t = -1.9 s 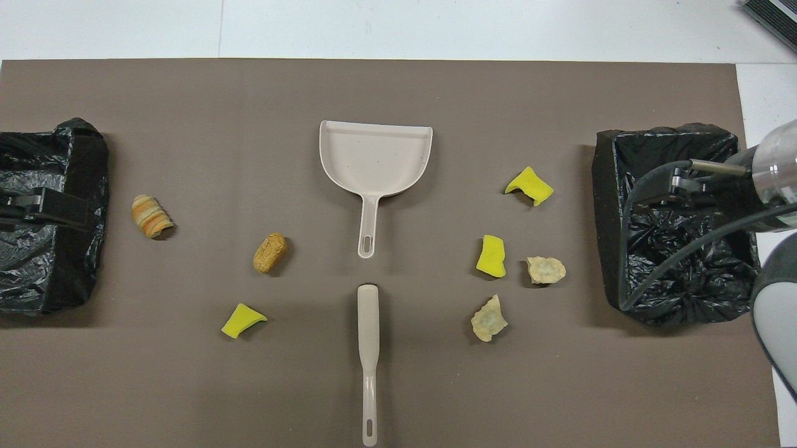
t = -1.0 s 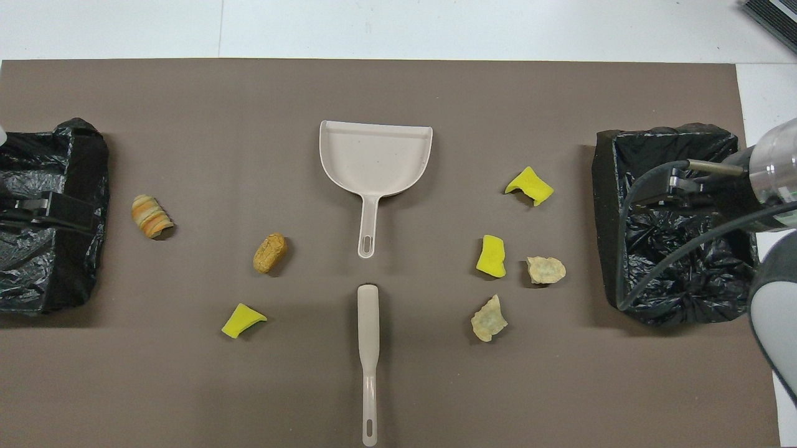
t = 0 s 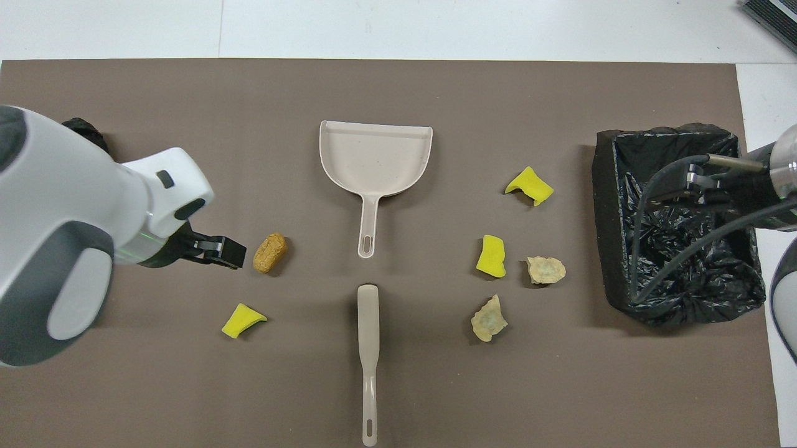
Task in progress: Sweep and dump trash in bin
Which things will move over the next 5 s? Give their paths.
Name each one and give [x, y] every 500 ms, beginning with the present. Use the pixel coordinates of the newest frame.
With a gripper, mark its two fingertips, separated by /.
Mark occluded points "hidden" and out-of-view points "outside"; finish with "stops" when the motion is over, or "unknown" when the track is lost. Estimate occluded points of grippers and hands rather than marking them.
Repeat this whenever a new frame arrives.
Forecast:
beige dustpan: [375, 172] [375, 172] [375, 172] [375, 172] [375, 172] [375, 172] [373, 171] [371, 161] [386, 152] [390, 174] [389, 197]
beige hand brush: [369, 358] [369, 358] [369, 358] [369, 358] hidden [369, 358] [368, 358] [367, 358] [359, 362] [307, 342] [226, 289]
robot's left gripper: [233, 260]/[173, 252] [320, 310]/[267, 300] [375, 357]/[328, 347] [391, 389]/[344, 379] [389, 388]/[346, 379] [384, 387]/[351, 381] [377, 387]/[355, 385] [377, 387]/[354, 385] [362, 396]/[349, 394] [317, 380]/[303, 381] [237, 313]/[222, 315]
robot's right gripper: [727, 220]/[652, 204] [686, 218]/[613, 208] [561, 196]/[499, 193] [440, 211]/[386, 206] [389, 215]/[341, 212] [384, 222]/[339, 220] [379, 219]/[358, 218] [374, 211]/[359, 209] [403, 200]/[386, 203] [443, 220]/[429, 231] [453, 222]/[445, 237]

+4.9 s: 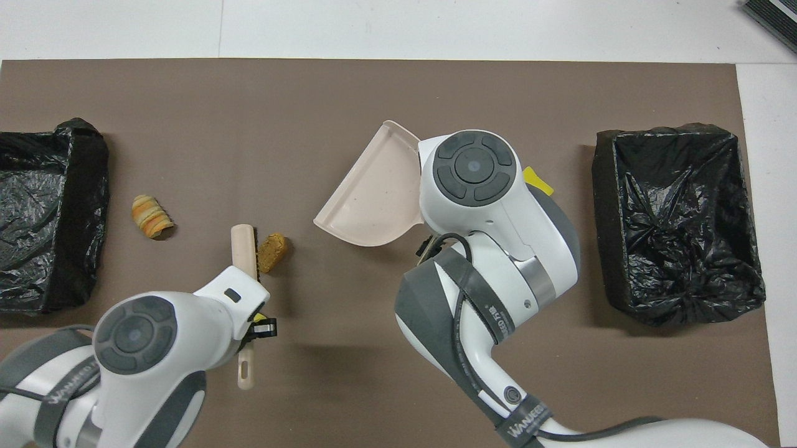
beige dustpan: [386, 193] [401, 213] [390, 221] [381, 231] [377, 240] [379, 243] stops
beige hand brush: [244, 301] [148, 237] [153, 236] [178, 239] [248, 254] [267, 258] [260, 258] [270, 279] [322, 286] [336, 284] [291, 313]
striped croissant: [152, 217] [152, 217] [173, 219] [209, 223] [276, 232] [298, 238] [300, 239] [300, 239] [357, 233] [377, 231] [379, 230]
brown bread roll: [270, 253] [270, 253] [270, 253] [272, 254] [284, 263] [301, 275] [303, 276] [306, 276] [362, 274] [381, 272] [382, 271]
robot's left gripper: [250, 326]/[236, 328] [154, 267]/[139, 268] [108, 262]/[93, 261] [182, 266]/[169, 266] [257, 281]/[244, 282] [281, 287]/[269, 288] [259, 279]/[247, 281] [280, 307]/[267, 310] [332, 311]/[320, 314] [357, 308]/[344, 310] [310, 335]/[298, 342]
robot's right gripper: [451, 222]/[441, 236] [467, 216]/[464, 232] [447, 215]/[447, 231] [438, 223]/[438, 239] [438, 224]/[439, 240] [438, 225]/[439, 241] [442, 234]/[443, 249] stops

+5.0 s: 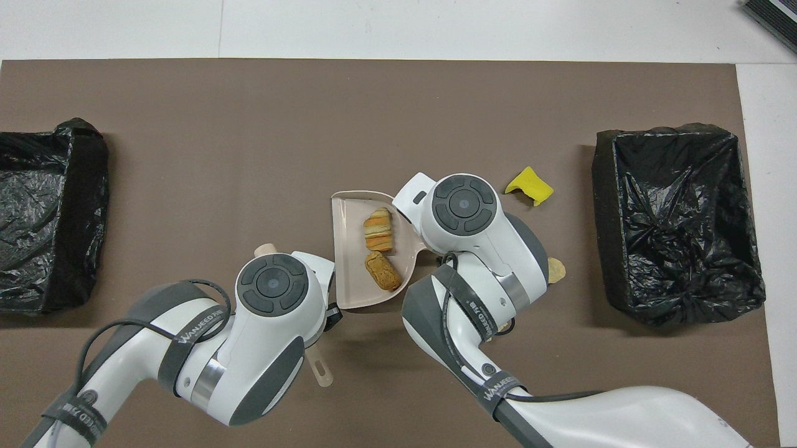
beige dustpan: [381, 248] [380, 248] [380, 248] [380, 248] [380, 248] [377, 243] [386, 231] [420, 216] [494, 205] [590, 209] [686, 224]
beige hand brush: [293, 311] [252, 363] [253, 355] [277, 306] [342, 305] [318, 282] [273, 269] [278, 292] [316, 337] [328, 352] [329, 351]
striped croissant: [379, 230] [377, 230] [377, 230] [377, 230] [377, 230] [375, 223] [384, 211] [420, 195] [493, 184] [584, 189] [679, 202]
brown bread roll: [382, 271] [381, 271] [381, 271] [381, 271] [383, 269] [381, 262] [391, 251] [427, 239] [501, 230] [594, 237] [690, 251]
yellow sponge scrap: hidden hidden [254, 307] [292, 278] [360, 279] [355, 265] [363, 253] [398, 240] [469, 231] [559, 236] [654, 251]
robot's left gripper: [312, 333]/[299, 339] [277, 380]/[266, 390] [278, 373]/[268, 382] [292, 329]/[280, 335] [357, 329]/[345, 333] [336, 306]/[325, 311] [273, 282]/[261, 287] [283, 313]/[270, 316] [337, 375]/[324, 377] [337, 379]/[322, 382] [335, 322]/[289, 333]
robot's right gripper: [440, 233]/[441, 248] [439, 234]/[440, 249] [438, 234]/[439, 249] [438, 234]/[440, 249] [438, 234]/[440, 249] [436, 230]/[437, 245] [436, 222]/[437, 237] [491, 204]/[492, 220] [564, 194]/[564, 212] [671, 199]/[670, 218] [791, 217]/[792, 236]

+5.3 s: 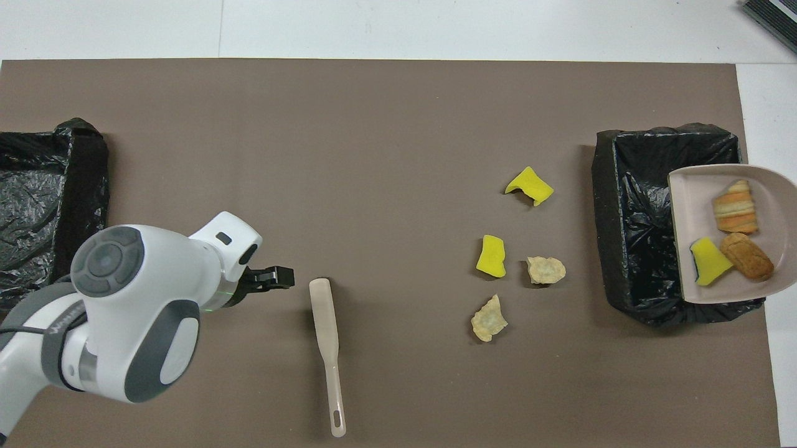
beige dustpan: [740, 233] [729, 225] [739, 220] [691, 190] [581, 148] [475, 126] [389, 140] [343, 170] [321, 198] stops
striped croissant: [735, 207] [672, 203] [630, 209] hidden hidden [629, 212] stops
brown bread roll: [747, 256] [682, 264] [644, 274] [644, 274] hidden [644, 274] stops
yellow sponge scrap: [710, 261] [665, 252] [643, 248] [643, 248] hidden [643, 248] stops
robot's left gripper: [285, 283]/[237, 291] [196, 221]/[144, 221] [134, 200]/[72, 194] [122, 207]/[57, 200] [130, 208]/[65, 200] [133, 220]/[68, 213] [129, 222]/[64, 215] [130, 223]/[65, 216] [132, 223]/[67, 216] [131, 218]/[67, 211] [192, 201]/[137, 191]
robot's right gripper: outside outside outside outside [652, 182]/[640, 199] [511, 167]/[494, 174] [389, 195]/[373, 197] [350, 225]/[334, 225] [326, 247]/[311, 247] [337, 231]/[301, 229] [398, 179]/[349, 169]

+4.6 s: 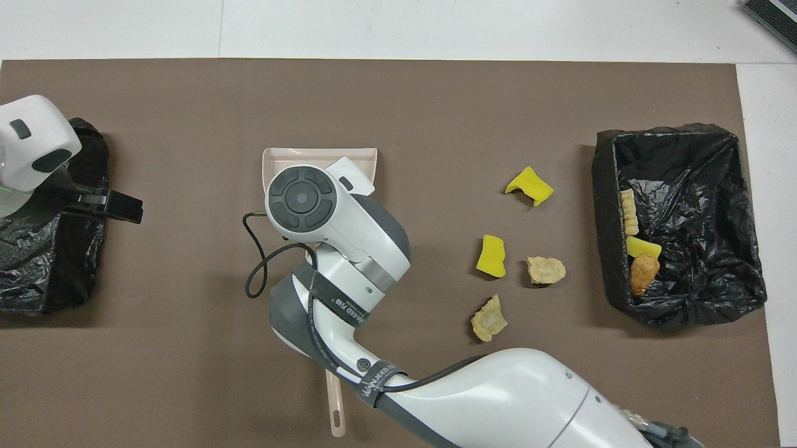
beige dustpan: [319, 197] [319, 197] [319, 197] [319, 197] [321, 196] [304, 177] [261, 142] [228, 127] [217, 133] [220, 154] [224, 174]
robot's left gripper: [136, 212]/[72, 205] [220, 201]/[167, 191] [321, 232]/[275, 226] [336, 255]/[292, 251] [323, 258]/[302, 257] [310, 242]/[294, 242] [245, 200]/[229, 198] [189, 189]/[174, 183] [155, 190]/[143, 179] [140, 195]/[135, 180] [141, 200]/[138, 185]
robot's right gripper: [342, 220]/[305, 218] [429, 168]/[375, 153] [545, 156]/[485, 135] [655, 178]/[583, 162] [691, 201]/[618, 192] [676, 217]/[603, 208] [567, 243]/[496, 243] [417, 311]/[355, 314] [359, 359]/[305, 365] [371, 387]/[323, 393] [372, 396]/[325, 403]

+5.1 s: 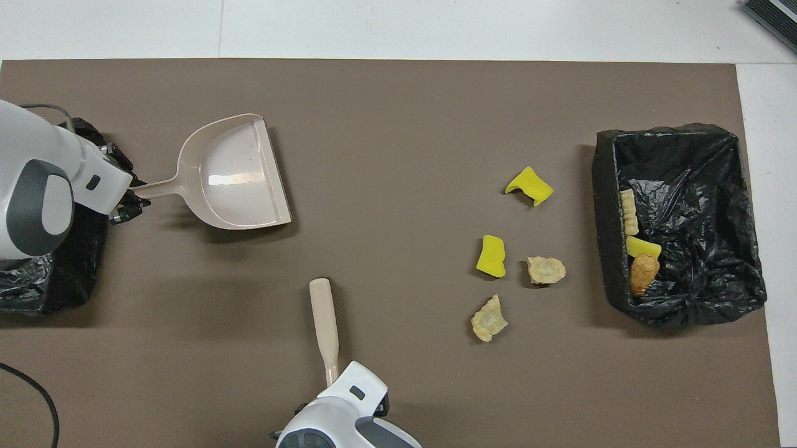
beige dustpan: [224, 174] [224, 175] [222, 177] [223, 177] [235, 180] [277, 198] [305, 222] [320, 253] [320, 269] [321, 271] [329, 279]
beige hand brush: [329, 351] [329, 351] [326, 351] [340, 331] [385, 305] [473, 297] [533, 296] [575, 301] [534, 331] [475, 332] [453, 321]
yellow sponge scrap: [492, 255] [492, 255] [492, 255] [492, 255] [492, 255] [492, 255] [492, 255] [491, 255] [485, 250] [472, 235] [467, 234]
pale crumpled scrap: [545, 270] [545, 270] [545, 270] [545, 270] [545, 270] [545, 270] [545, 270] [543, 270] [514, 269] [460, 262] [441, 251]
pale crumpled scrap: [488, 320] [488, 320] [488, 320] [488, 320] [488, 320] hidden [488, 320] [488, 320] [488, 320] [447, 314] [431, 305]
robot's left gripper: [141, 201]/[138, 186] [140, 201]/[137, 186] [138, 201]/[135, 186] [138, 201]/[135, 186] [149, 203]/[146, 187] [201, 211]/[200, 196] [229, 237]/[228, 222] [241, 268]/[240, 252] [241, 286]/[240, 270] [242, 290]/[241, 274] [248, 294]/[246, 278]
robot's right gripper: [372, 396]/[326, 403] [362, 393]/[324, 400] [339, 389]/[326, 392] [337, 387]/[323, 388] [389, 348]/[375, 347] [477, 338]/[463, 336] [537, 337]/[522, 334] [584, 343]/[570, 340] [537, 372]/[524, 369] [477, 379]/[463, 377] [452, 360]/[439, 358]

